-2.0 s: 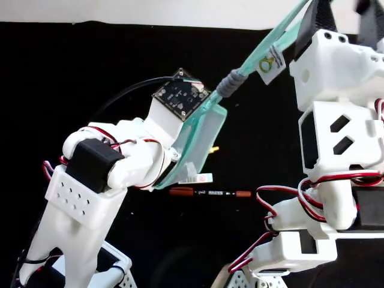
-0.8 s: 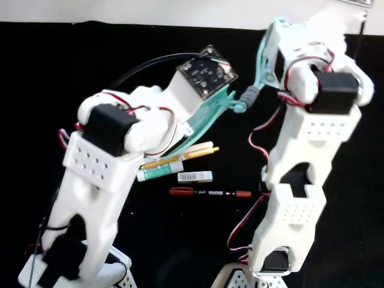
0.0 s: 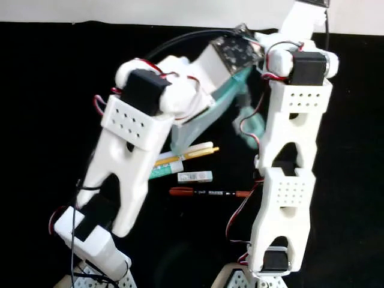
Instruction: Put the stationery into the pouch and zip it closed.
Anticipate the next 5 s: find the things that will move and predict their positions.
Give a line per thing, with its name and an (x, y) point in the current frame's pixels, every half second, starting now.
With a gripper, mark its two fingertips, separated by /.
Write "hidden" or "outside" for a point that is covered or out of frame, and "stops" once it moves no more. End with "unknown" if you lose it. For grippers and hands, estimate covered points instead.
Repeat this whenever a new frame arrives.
mint mesh zipper pouch: (202, 108) (166, 90) (148, 89) (146, 96) (140, 97) (134, 98) (130, 95) (126, 91) (122, 86) (115, 85) (112, 85)
left gripper: (188, 116)/(191, 119) (149, 99)/(153, 102) (132, 98)/(136, 101) (131, 103)/(134, 106) (124, 104)/(127, 106) (117, 104)/(120, 106) (111, 99)/(115, 101) (107, 92)/(110, 95) (102, 86)/(106, 88) stops
right gripper: (276, 73)/(294, 76) (276, 74)/(292, 76) (276, 74)/(292, 76) (276, 74)/(292, 76) (276, 74)/(292, 76) (276, 74)/(292, 76) (275, 76)/(291, 78) (274, 77)/(289, 79) stops

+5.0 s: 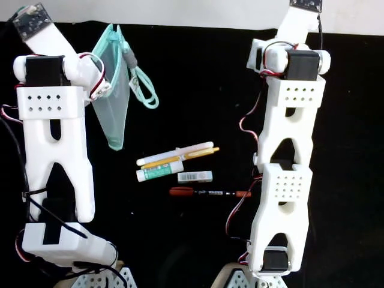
mint mesh zipper pouch: (112, 85) (115, 84) (121, 77) (127, 70) (135, 70) (147, 93) (158, 105) (162, 101) (145, 99) (141, 96) (138, 85)
left gripper: (102, 88)/(106, 89) (111, 89)/(115, 89) (109, 87)/(113, 88) (108, 85)/(111, 87) (108, 86)/(111, 89) (119, 101)/(121, 104) (128, 104)/(129, 108) (128, 93)/(128, 97) (110, 89)/(109, 94) (107, 88)/(106, 92) (103, 82)/(103, 86)

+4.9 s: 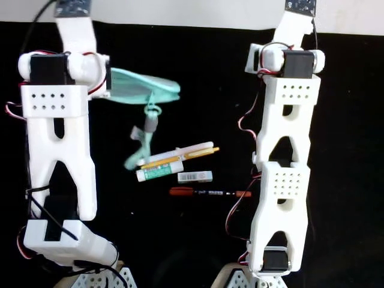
mint mesh zipper pouch: (139, 86) (137, 82) (136, 79) (137, 95) (138, 104) (138, 101) (138, 99) (139, 98) (135, 97) (133, 97) (131, 96)
left gripper: (103, 82)/(104, 86) (101, 81)/(102, 86) (99, 81)/(101, 85) (99, 98)/(101, 102) (103, 101)/(105, 105) (104, 93)/(106, 98) (103, 90)/(105, 94) (102, 89)/(104, 93) (98, 90)/(99, 94) stops
right gripper: (270, 83)/(285, 85) (267, 81)/(282, 82) (264, 78)/(280, 80) (263, 77)/(278, 79) (263, 77)/(278, 79) (263, 77)/(278, 79) (263, 77)/(278, 79) (261, 80)/(276, 82) (259, 84)/(274, 85) (257, 86)/(272, 87) (236, 91)/(252, 89)

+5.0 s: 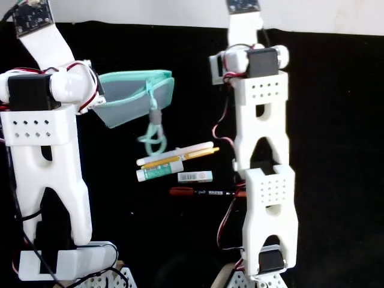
white eraser with barcode: (195, 177) (195, 177) (195, 177) (195, 177) (195, 177) hidden hidden hidden hidden (165, 37) (132, 31)
green and white glue stick: (160, 171) (160, 171) (160, 171) (160, 171) (160, 171) (159, 171) (155, 169) (151, 169) (152, 171) stops
yellow pen: (180, 158) (180, 158) (180, 158) (180, 158) (180, 158) (180, 157) (175, 157) (169, 158) stops
right gripper: (236, 91)/(252, 89) (227, 102)/(242, 99) (221, 143)/(236, 137) (201, 182)/(213, 172) (196, 189)/(207, 178) (191, 186)/(201, 173) (189, 182)/(196, 171) (184, 160)/(192, 152) (172, 112)/(185, 106) (161, 64)/(178, 59) (123, 40)/(142, 35)

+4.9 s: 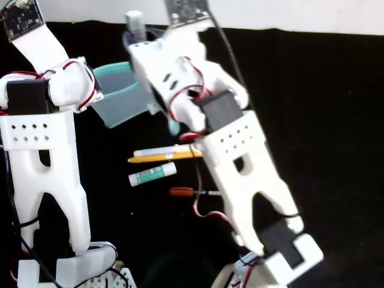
mint mesh zipper pouch: (128, 92) (123, 88) (120, 84) (118, 80) (118, 79) (120, 80) stops
white eraser with barcode: (137, 29) (111, 40) (107, 40) (89, 43) hidden hidden hidden (108, 114) stops
left gripper: (92, 86)/(94, 91) (89, 82)/(91, 86) (85, 77)/(87, 82) (79, 77)/(81, 81) (81, 76)/(83, 81) (83, 77)/(85, 81) (85, 78)/(87, 82) stops
right gripper: (128, 38)/(148, 33) (104, 47)/(122, 43) (100, 47)/(118, 42) (84, 52)/(103, 46) (92, 56)/(116, 49) (119, 62)/(141, 55) (146, 68)/(167, 61) (166, 90)/(185, 83) (172, 140)/(189, 130) (170, 173)/(182, 159) (155, 190)/(157, 171)

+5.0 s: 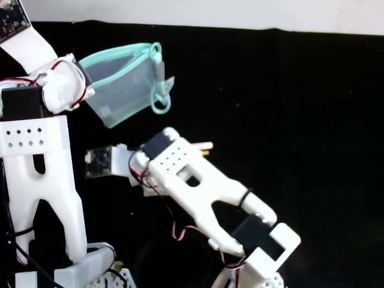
green and white glue stick: hidden hidden hidden hidden (172, 172) (204, 164) (219, 159) (224, 155) (229, 152) (206, 110) (164, 43)
right gripper: (155, 190)/(157, 171) (148, 184)/(149, 166) (147, 179)/(149, 165) (149, 175)/(154, 164) (164, 170)/(173, 163) (197, 160)/(208, 156) (213, 153)/(225, 151) (218, 149)/(230, 147) (222, 145)/(235, 143) (199, 109)/(214, 106) (157, 51)/(175, 47)

